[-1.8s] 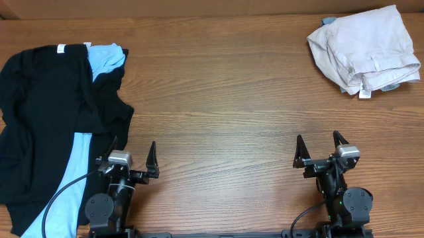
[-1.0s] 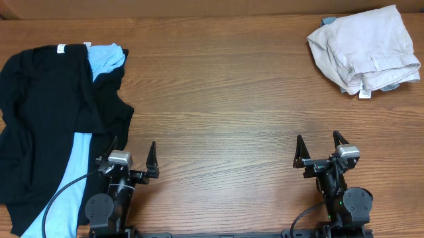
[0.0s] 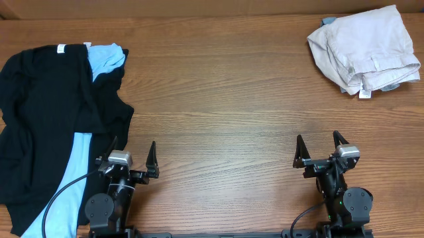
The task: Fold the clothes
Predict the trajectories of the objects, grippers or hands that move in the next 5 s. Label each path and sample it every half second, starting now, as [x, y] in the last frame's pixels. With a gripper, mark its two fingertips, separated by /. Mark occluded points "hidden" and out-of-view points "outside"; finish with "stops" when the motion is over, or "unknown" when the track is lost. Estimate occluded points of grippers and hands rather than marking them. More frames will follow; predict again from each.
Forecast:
black t-shirt: [48, 119] [48, 119] [48, 119] [48, 119] [48, 119] [48, 119] [48, 119] [48, 119] [48, 119] [58, 116] [85, 110]
robot's left gripper: [118, 139]/[153, 142] [116, 139]/[151, 141] [114, 137]/[150, 139] [84, 132]/[127, 130] [69, 120]/[115, 115] [63, 86]/[110, 80] [79, 83]/[117, 80] [71, 103]/[100, 99] [97, 114]/[97, 114] [97, 56]/[97, 56] [154, 29]/[154, 29]
robot's right gripper: [299, 136]/[334, 132] [299, 136]/[334, 132] [303, 132]/[339, 127] [313, 129]/[354, 123] [318, 125]/[366, 113] [313, 84]/[356, 73] [286, 80]/[318, 74] [280, 81]/[305, 78] [281, 81]/[304, 77] [281, 78]/[304, 75] [287, 76]/[307, 76]

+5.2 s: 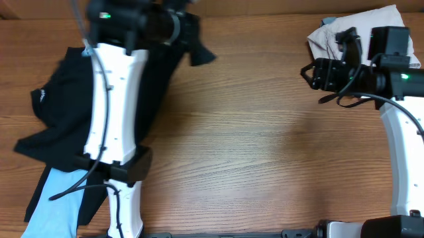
black t-shirt: [107, 106] [162, 107] [209, 108] [217, 108] [217, 108] [217, 108] [217, 107] [214, 103] [205, 90] stops
robot's left gripper: [198, 34]/[198, 34] [274, 70]/[274, 70] [312, 85]/[324, 93] [240, 55]/[269, 62] [164, 45]/[196, 47] [160, 69]/[173, 69] [167, 82]/[172, 82] [169, 31]/[169, 31] [152, 24]/[183, 24] [124, 22]/[164, 21] [150, 62]/[190, 66]
robot's right gripper: [303, 73]/[322, 76] [347, 76]/[367, 85] [375, 80]/[397, 94] [360, 77]/[381, 90] [314, 80]/[335, 87] [311, 79]/[333, 86] [312, 79]/[334, 86] [312, 79]/[334, 86] [311, 79]/[334, 86] [311, 82]/[329, 88] [327, 87]/[349, 94]

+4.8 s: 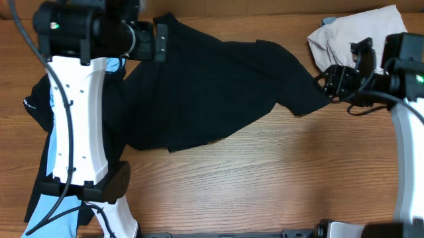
black t-shirt: [204, 89] [204, 89] [204, 89] [204, 89] [204, 89] [204, 89] [204, 89] [206, 88] [214, 82] [217, 82] [217, 83]
robot's left gripper: [128, 48]/[168, 48] [158, 118]/[196, 124] [169, 155]/[194, 156] [170, 155]/[191, 156] [166, 144]/[187, 145] [173, 140]/[190, 143] [174, 146]/[187, 148] [176, 149]/[176, 149] [171, 100]/[172, 100] [168, 101]/[168, 101] [168, 101]/[168, 101]
robot's right gripper: [315, 82]/[334, 89] [336, 90]/[360, 97] [327, 98]/[350, 106] [325, 95]/[347, 104] [325, 95]/[347, 104] [325, 95]/[347, 103] [325, 94]/[347, 102] [325, 92]/[349, 101] [318, 94]/[342, 104] [306, 107]/[324, 116] [307, 120]/[324, 131]

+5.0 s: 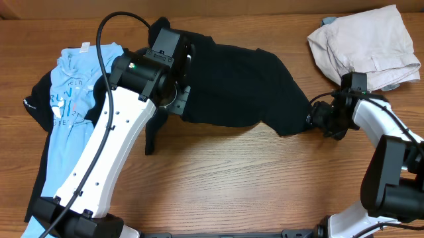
black t-shirt: [217, 83] [217, 83] [220, 81] [246, 91] [267, 102] [265, 114] [270, 117] [264, 121] [262, 120] [265, 120] [269, 120]
robot's left gripper: [168, 101]/[168, 101] [168, 100]/[168, 100] [155, 72]/[155, 72] [111, 61]/[111, 61] [128, 73]/[128, 73] [178, 81]/[178, 81] [138, 114]/[138, 114] [156, 134]/[157, 134] [161, 117]/[161, 117] [156, 112]/[166, 114] [172, 133]/[182, 135]
robot's right gripper: [307, 120]/[324, 131] [306, 117]/[313, 121] [334, 96]/[334, 96] outside [415, 86]/[415, 86] [408, 86]/[408, 87] [405, 85]/[405, 85] [381, 78]/[381, 78] [375, 76]/[375, 76] [369, 74]/[369, 74] [362, 72]/[362, 72]

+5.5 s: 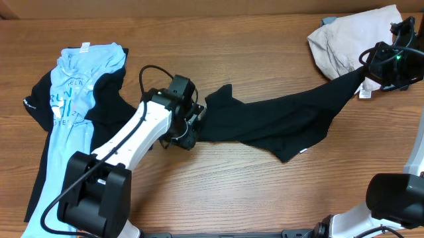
black t-shirt: [272, 120] [268, 120] [263, 120] [258, 117] [258, 108] [262, 115] [266, 117] [270, 116] stops
robot's left gripper: [184, 141]/[193, 145] [181, 120]/[192, 123] [182, 126]/[190, 128] [179, 107]/[179, 107] [169, 81]/[169, 81] [170, 124]/[170, 124] [180, 112]/[188, 115] [158, 101]/[190, 108] [162, 130]/[192, 133] [174, 128]/[195, 130] [185, 128]/[186, 128]

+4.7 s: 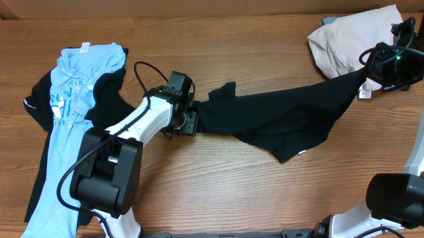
black t-shirt: [270, 116] [270, 116] [260, 103] [245, 81] [224, 127] [221, 158] [226, 153] [226, 139] [227, 124] [227, 129] [227, 130]
robot's left gripper: [176, 128]/[192, 130] [183, 133]/[183, 133] [156, 62]/[156, 62] [83, 29]/[84, 29] [32, 59]/[32, 59] [27, 85]/[28, 85] [120, 59]/[120, 59] [142, 43]/[142, 43] [136, 62]/[136, 62] [137, 86]/[137, 86] [128, 88]/[149, 91]
robot's right gripper: [363, 73]/[363, 73] [363, 73]/[363, 73] [368, 69]/[368, 69] outside outside outside [390, 56]/[390, 56] [310, 43]/[310, 43] [309, 74]/[309, 74] [309, 115]/[309, 115] [299, 114]/[310, 119]

